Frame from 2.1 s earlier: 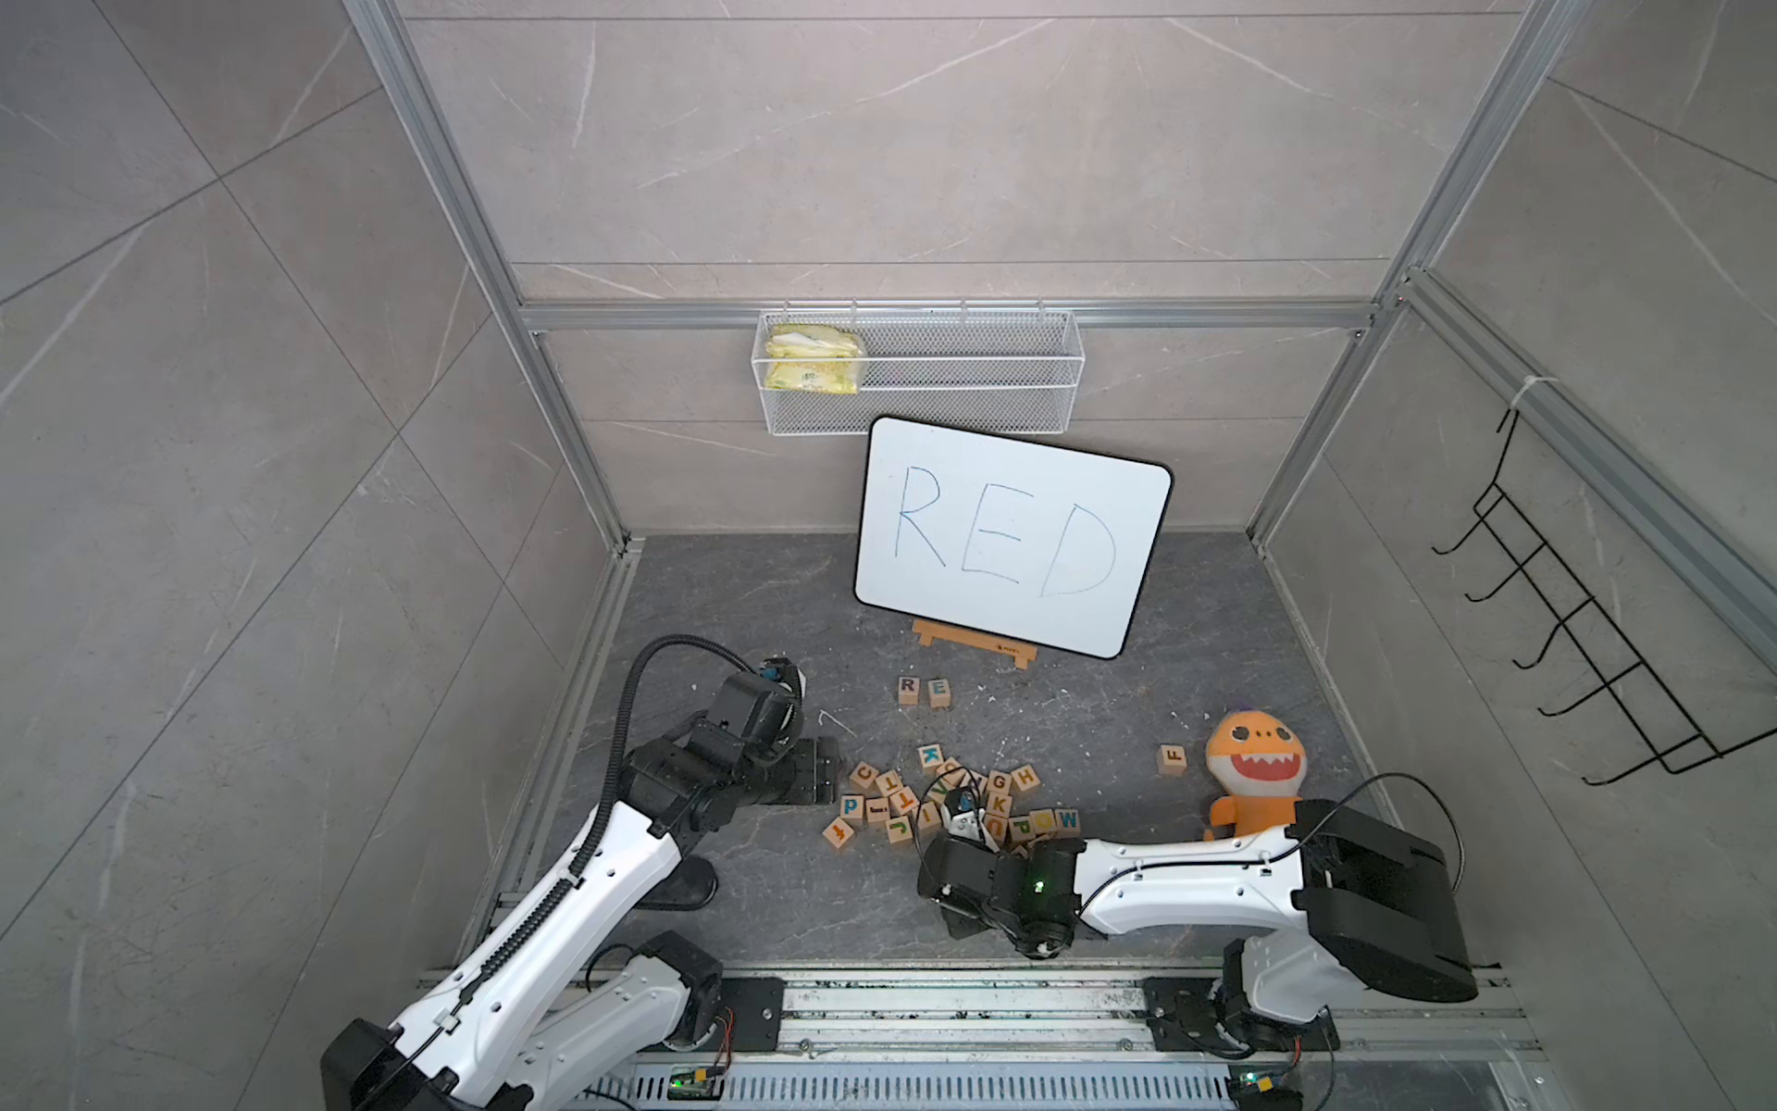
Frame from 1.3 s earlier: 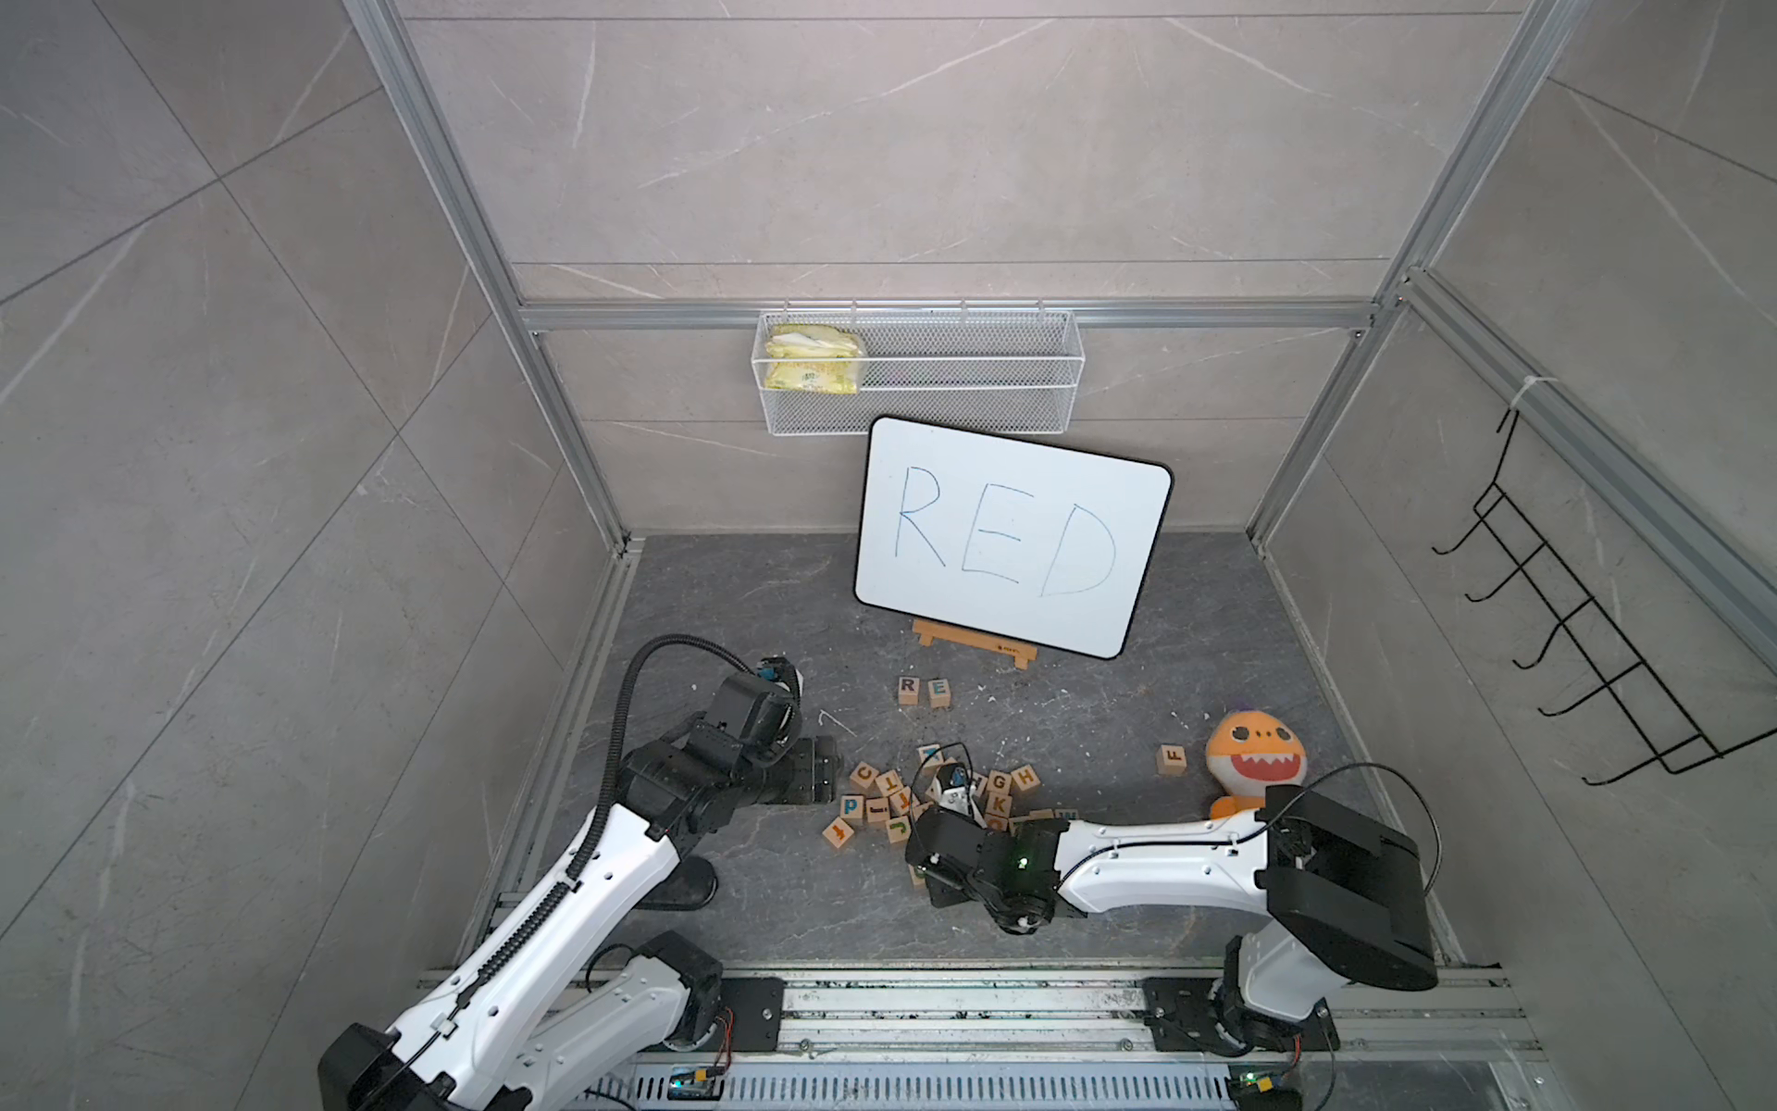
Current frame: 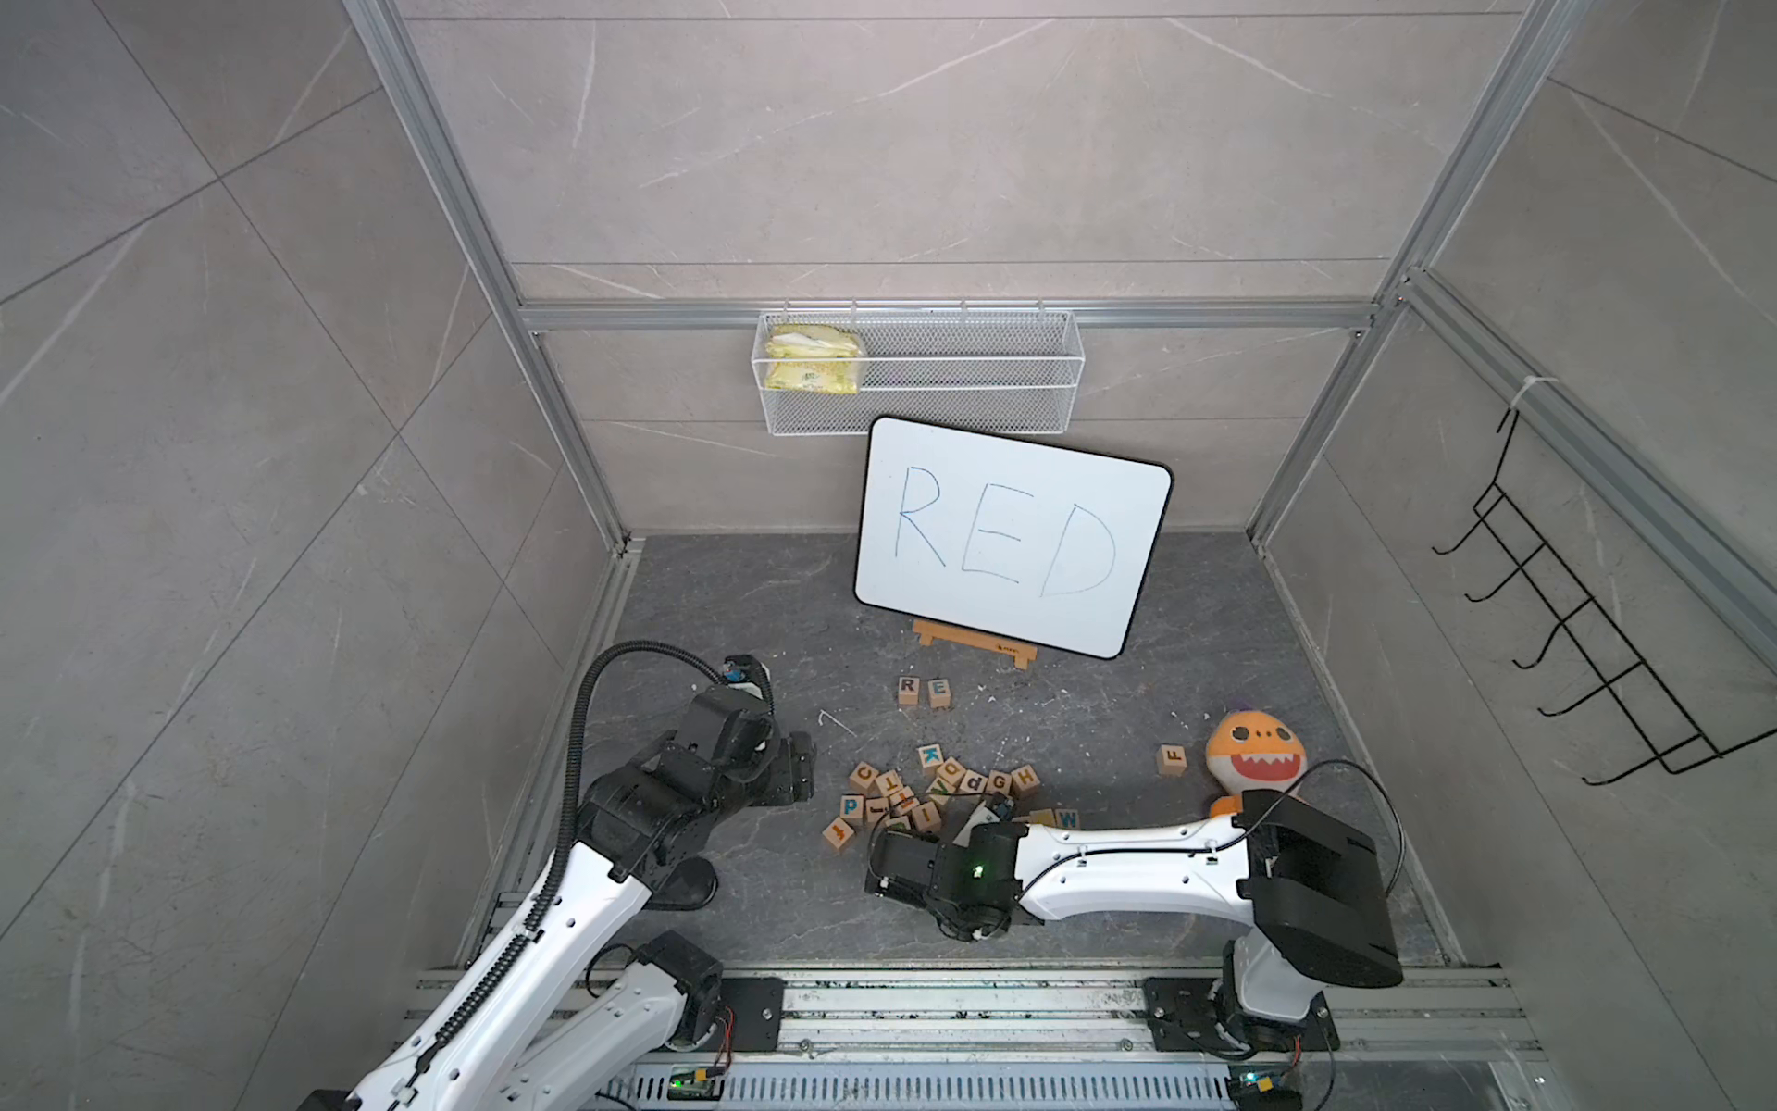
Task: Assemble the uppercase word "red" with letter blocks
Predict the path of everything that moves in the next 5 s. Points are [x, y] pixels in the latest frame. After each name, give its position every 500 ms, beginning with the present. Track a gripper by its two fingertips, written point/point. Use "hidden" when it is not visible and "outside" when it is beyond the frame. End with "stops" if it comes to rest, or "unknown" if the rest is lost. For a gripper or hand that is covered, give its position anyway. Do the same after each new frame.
robot's left gripper: [750, 753]/[813, 750] [748, 752]/[811, 749] [747, 751]/[809, 748] [747, 749]/[809, 747] [747, 749]/[809, 747] [752, 750]/[814, 747] [774, 757]/[832, 757] [783, 761]/[838, 761] [787, 761]/[842, 762] [801, 765]/[855, 766] [802, 765]/[856, 766]
robot's right gripper: [912, 866]/[951, 896] [905, 858]/[939, 888] [905, 857]/[935, 883] [903, 856]/[925, 873] [915, 860]/[942, 861] [927, 873]/[965, 864] [926, 866]/[957, 863] [930, 863]/[955, 861] [958, 818]/[979, 817] [982, 713]/[1001, 714] [981, 684]/[998, 684]

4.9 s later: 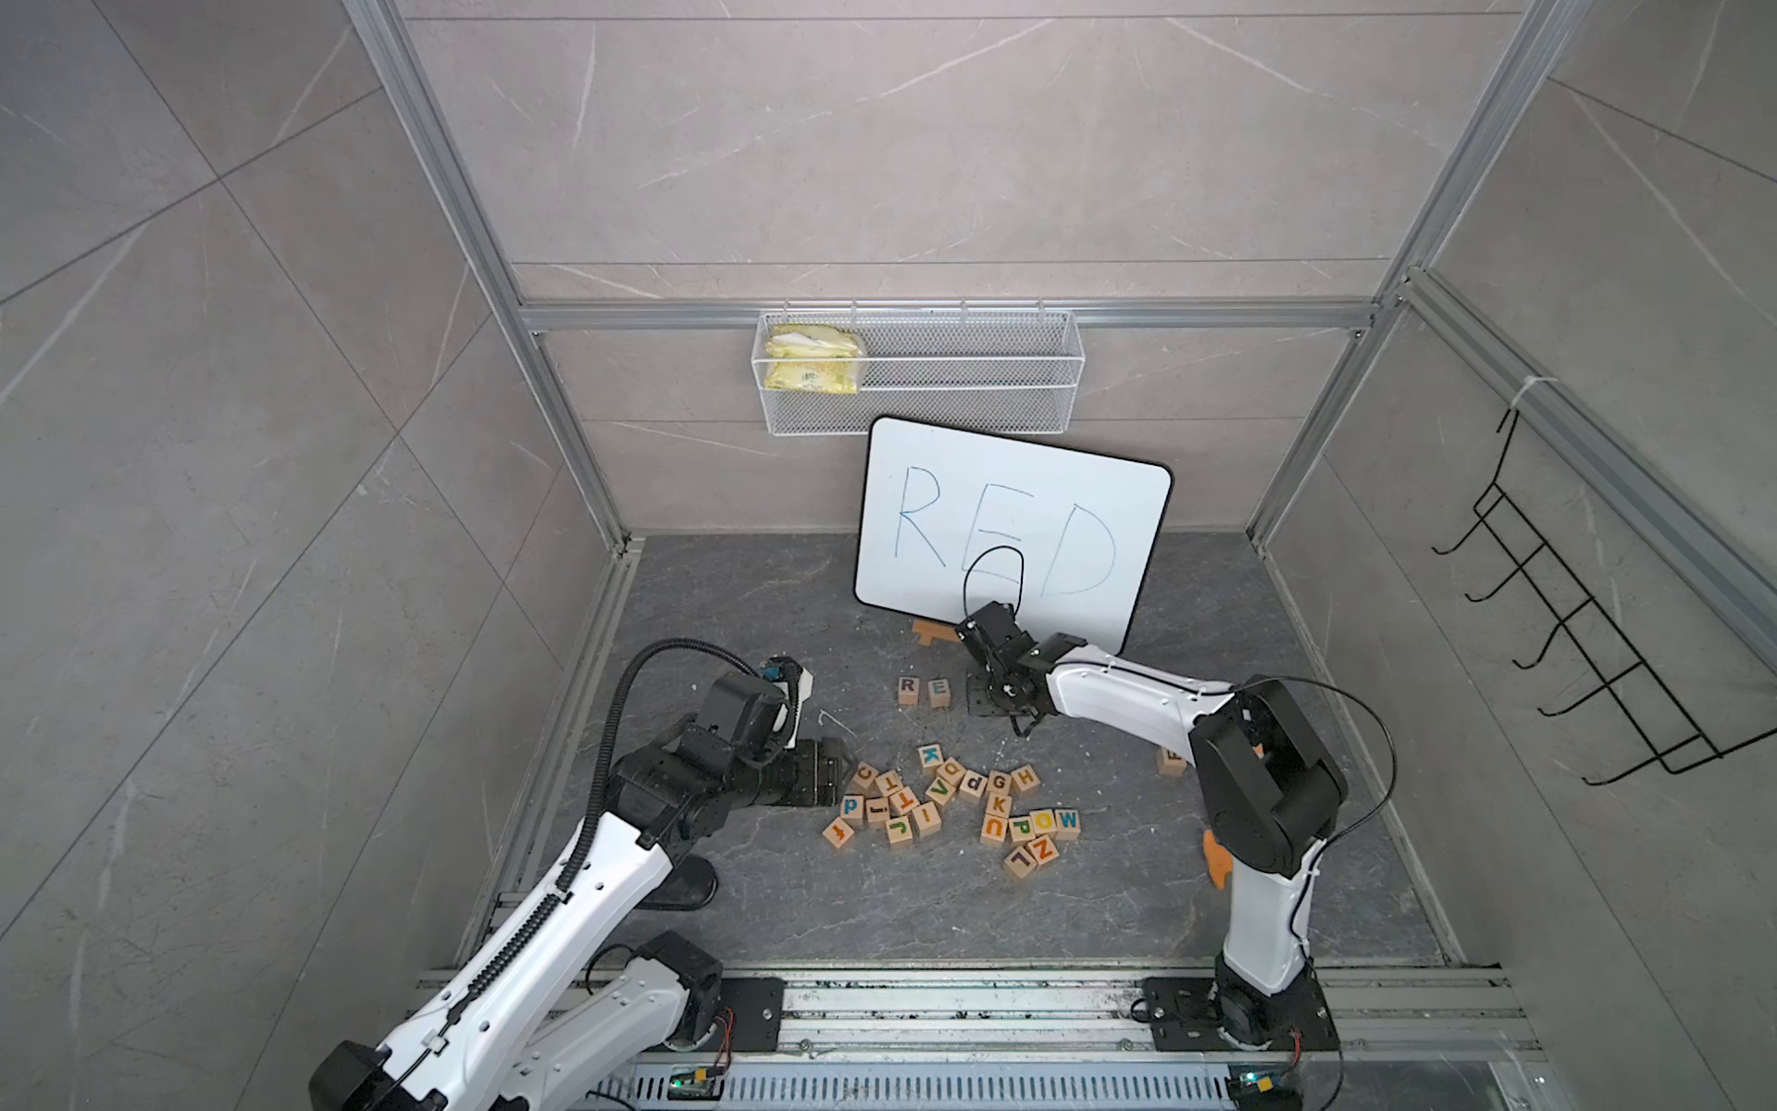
robot's left gripper: [801, 764]/[856, 766] [802, 765]/[856, 766] [802, 765]/[856, 766] [802, 765]/[856, 766] [802, 765]/[857, 766] [794, 759]/[850, 760] [822, 725]/[880, 727] [823, 727]/[887, 738] [726, 693]/[803, 697] [631, 738]/[706, 720] [642, 716]/[712, 698]
robot's right gripper: [983, 693]/[1001, 692] [968, 675]/[984, 674] [964, 683]/[981, 682] [960, 684]/[980, 684] [957, 685]/[982, 685] [982, 677]/[1008, 677] [1083, 710]/[1112, 709] [1128, 704]/[1187, 709] [1114, 712]/[1193, 706] [1113, 727]/[1189, 718] [1134, 697]/[1205, 697]

